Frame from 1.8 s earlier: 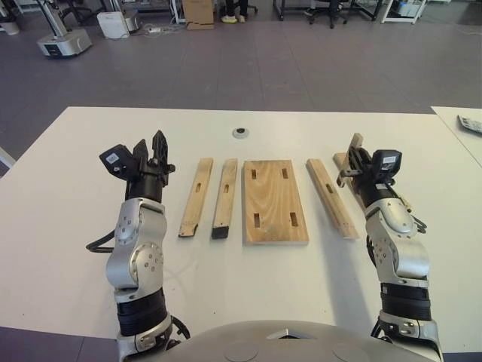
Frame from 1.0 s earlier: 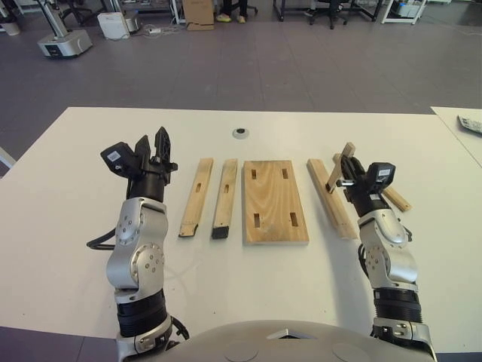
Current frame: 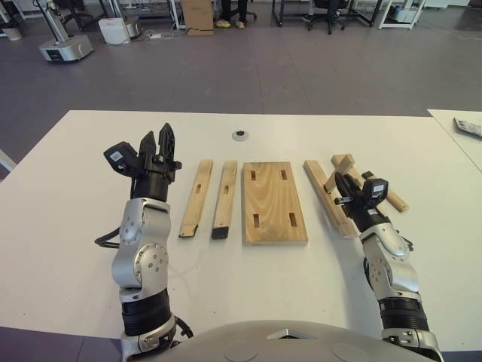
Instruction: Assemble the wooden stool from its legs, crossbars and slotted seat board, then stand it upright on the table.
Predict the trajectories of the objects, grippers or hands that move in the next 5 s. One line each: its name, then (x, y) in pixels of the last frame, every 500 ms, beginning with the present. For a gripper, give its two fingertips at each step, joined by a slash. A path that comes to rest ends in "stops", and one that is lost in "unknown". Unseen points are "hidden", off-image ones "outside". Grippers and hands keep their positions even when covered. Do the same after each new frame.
short wooden crossbar: (339, 173) (340, 175) (340, 177) (341, 179) (340, 77) (316, 38) (294, 56) (283, 67) (260, 96) (264, 141) (281, 178)
slotted wooden leg: (330, 199) (330, 199) (329, 198) (329, 198) (297, 102) (259, 70) (236, 92) (227, 103) (211, 115) (217, 146) (233, 178)
left gripper: (152, 130)/(167, 123) (147, 138)/(163, 130) (143, 146)/(158, 136) (138, 153)/(154, 143) (165, 90)/(179, 87) (209, 69)/(216, 70) (222, 64)/(216, 50) (220, 62)/(214, 48) (209, 76)/(212, 77) (223, 114)/(229, 128) (245, 152)/(249, 172)
right gripper: (337, 173)/(346, 174) (336, 188)/(348, 186) (335, 202)/(350, 197) (334, 217)/(352, 209) (306, 138)/(325, 132) (276, 115)/(293, 108) (263, 140)/(275, 129) (256, 150)/(269, 138) (325, 99)/(336, 95) (366, 37)/(379, 36) (373, 2)/(387, 0)

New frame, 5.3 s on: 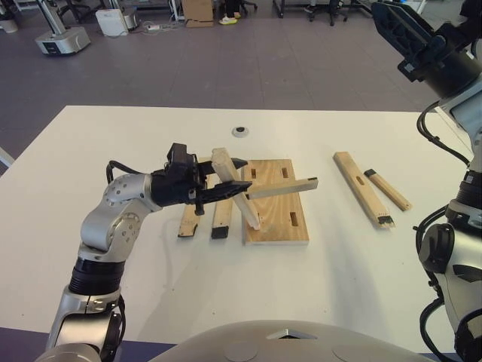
short wooden crossbar: (282, 189) (285, 190) (292, 199) (288, 196) (282, 189) stops
slotted wooden leg: (236, 189) (241, 189) (248, 194) (246, 186) (241, 178) stops
wooden leg with black tip: (225, 198) (225, 198) (225, 198) (225, 198) (225, 198) (225, 198) (224, 197) (236, 179) (264, 137) (292, 95) (311, 98)
left gripper: (248, 163)/(252, 183) (253, 165)/(257, 186) (262, 174)/(265, 196) (247, 170)/(257, 198) (219, 176)/(240, 195) (209, 198)/(233, 205) (210, 208)/(230, 215) (211, 196)/(226, 205) (223, 170)/(237, 182) (235, 145)/(248, 158) (223, 135)/(237, 146)
right gripper: (371, 3)/(386, 1) (367, 7)/(381, 6) (365, 15)/(380, 14) (382, 10)/(393, 9) (390, 4)/(401, 4) (387, 7)/(398, 8) (385, 9)/(396, 10) (377, 11)/(383, 13) (357, 11)/(350, 18) (337, 12)/(317, 23) (331, 43)/(312, 50)

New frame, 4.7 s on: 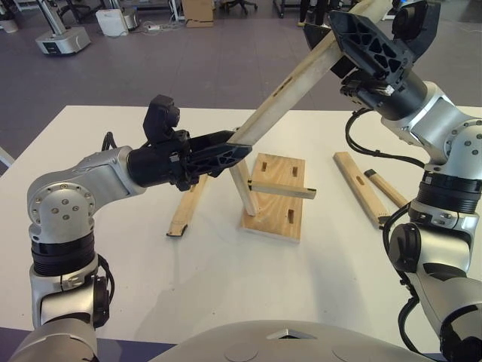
short wooden crossbar: (282, 189) (282, 190) (282, 190) (282, 191) (282, 186) (282, 182) (271, 170) (267, 169) (264, 169) (264, 170) (288, 166)
slotted wooden leg: (241, 178) (241, 178) (241, 178) (241, 178) (241, 175) (240, 173) (231, 164) (228, 164) (224, 161) (225, 162) (252, 163)
slotted wooden seat board: (273, 197) (273, 197) (273, 197) (273, 197) (273, 194) (272, 192) (263, 183) (259, 180) (258, 179) (259, 180) (274, 177)
wooden leg with black tip: (304, 78) (316, 112) (328, 146) (340, 179) (335, 179) (329, 179) (313, 169) (304, 165) (303, 167) (303, 167) (327, 159)
left gripper: (240, 134)/(252, 149) (212, 135)/(226, 144) (185, 136)/(201, 140) (158, 137)/(175, 135) (164, 134)/(180, 132) (170, 130)/(185, 129) (177, 131)/(192, 129) (180, 133)/(194, 130) (184, 132)/(199, 130) (210, 114)/(227, 114) (224, 127)/(241, 127)
right gripper: (329, 12)/(304, 25) (333, 64)/(317, 67) (336, 116)/(330, 110) (340, 168)/(343, 152) (332, 171)/(335, 154) (325, 173)/(326, 155) (307, 166)/(307, 148) (298, 169)/(299, 152) (307, 195)/(306, 178) (322, 167)/(328, 145) (325, 140)/(335, 123)

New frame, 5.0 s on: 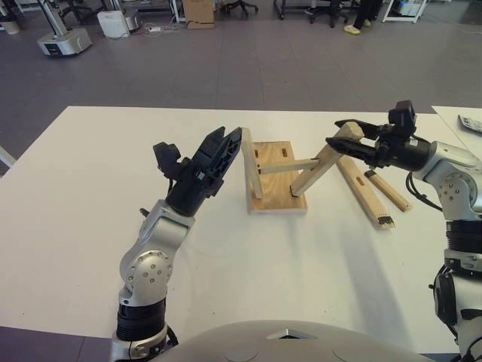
short wooden crossbar: (288, 166) (294, 164) (292, 166) (293, 166) (288, 169) (284, 168) (280, 166) (277, 167) (275, 171) (279, 180) (296, 178)
slotted wooden leg: (252, 163) (257, 163) (256, 164) (256, 163) (253, 164) (249, 162) (245, 161) (241, 161) (238, 164) (248, 181) (285, 194)
slotted wooden seat board: (274, 177) (276, 176) (275, 177) (276, 176) (274, 178) (272, 175) (270, 173) (268, 174) (267, 178) (262, 188) (258, 198)
wooden leg with black tip: (327, 159) (331, 157) (329, 157) (330, 158) (325, 161) (321, 160) (317, 158) (314, 160) (312, 165) (313, 167) (314, 158)
left gripper: (224, 127)/(241, 127) (204, 130)/(219, 122) (192, 126)/(209, 113) (194, 89)/(218, 78) (222, 113)/(246, 104) (181, 99)/(206, 87) (141, 84)/(165, 70) (126, 83)/(151, 69) (130, 91)/(155, 78) (136, 104)/(160, 94) (149, 114)/(173, 109)
right gripper: (325, 140)/(335, 123) (282, 100)/(310, 66) (294, 126)/(312, 101) (346, 40)/(393, 13) (350, 81)/(389, 68) (343, 86)/(381, 73) (337, 91)/(373, 79) (325, 108)/(355, 97) (310, 131)/(330, 122) (309, 139)/(319, 130) (330, 97)/(337, 88)

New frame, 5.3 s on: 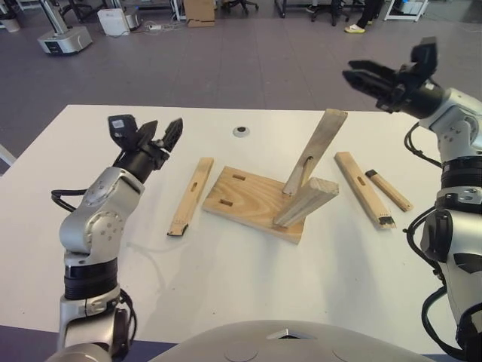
short wooden crossbar: (307, 177) (313, 178) (319, 179) (325, 179) (315, 162) (305, 150) (296, 146) (287, 143) (278, 140) (273, 140) (273, 140)
slotted wooden leg: (307, 202) (321, 202) (335, 201) (349, 201) (338, 178) (328, 162) (321, 156) (314, 151) (310, 137) (305, 132) (305, 132)
slotted wooden seat board: (256, 204) (264, 207) (271, 211) (279, 215) (273, 200) (268, 192) (262, 194) (257, 196) (267, 201) (277, 203) (277, 203)
wooden leg with black tip: (315, 152) (316, 151) (316, 150) (317, 149) (305, 135) (293, 126) (280, 125) (267, 124) (249, 130) (243, 137) (243, 137)
wooden leg with black-edged tip: (191, 197) (191, 197) (190, 197) (189, 197) (195, 197) (196, 198) (188, 200) (181, 202) (175, 199) (171, 201) (171, 201)
short wooden crossbar: (388, 190) (388, 190) (388, 190) (388, 190) (388, 190) (388, 190) (388, 190) (388, 190) (388, 190) (388, 190) (349, 123)
left gripper: (157, 121)/(181, 118) (168, 129)/(185, 136) (179, 137)/(190, 153) (190, 146)/(194, 170) (203, 151)/(208, 175) (212, 157)/(217, 180) (213, 162)/(216, 185) (214, 167)/(215, 191) (211, 178)/(220, 200) (186, 173)/(207, 188) (187, 117)/(211, 124)
right gripper: (343, 72)/(348, 63) (340, 123)/(344, 111) (337, 173)/(341, 159) (334, 223)/(337, 207) (322, 211)/(329, 198) (313, 202)/(321, 190) (306, 198)/(316, 185) (300, 193)/(310, 180) (331, 176)/(341, 167) (380, 177)/(391, 170) (344, 121)/(358, 110)

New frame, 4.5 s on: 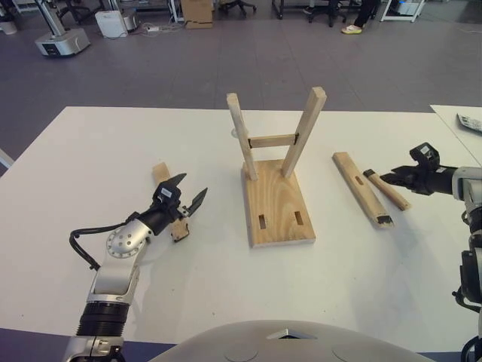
wooden leg with black-edged tip: (171, 201) (171, 201) (171, 201) (171, 201) (171, 201) (171, 201) (172, 201) (172, 201) (168, 202) (154, 215) (150, 221)
short wooden crossbar: (388, 190) (349, 123) (311, 55) (270, 10) (228, 44) (218, 52) (173, 101) (142, 174) (150, 179) (140, 191) (136, 196)
left gripper: (186, 173)/(207, 188) (187, 117)/(211, 124) (188, 61)/(214, 60) (190, 13)/(218, 7) (196, 0)/(221, 0) (185, 4)/(201, 1) (138, 62)/(148, 56) (113, 153)/(117, 149) (126, 152)/(132, 148) (125, 164)/(132, 162) (122, 174)/(135, 172)
right gripper: (380, 177)/(391, 170) (344, 121)/(358, 110) (307, 65)/(325, 49) (272, 32)/(290, 13) (245, 86)/(257, 67) (247, 86)/(261, 64) (326, 46)/(349, 30) (437, 16)/(466, 20) (426, 29)/(454, 33) (419, 34)/(446, 38) (414, 34)/(441, 38)

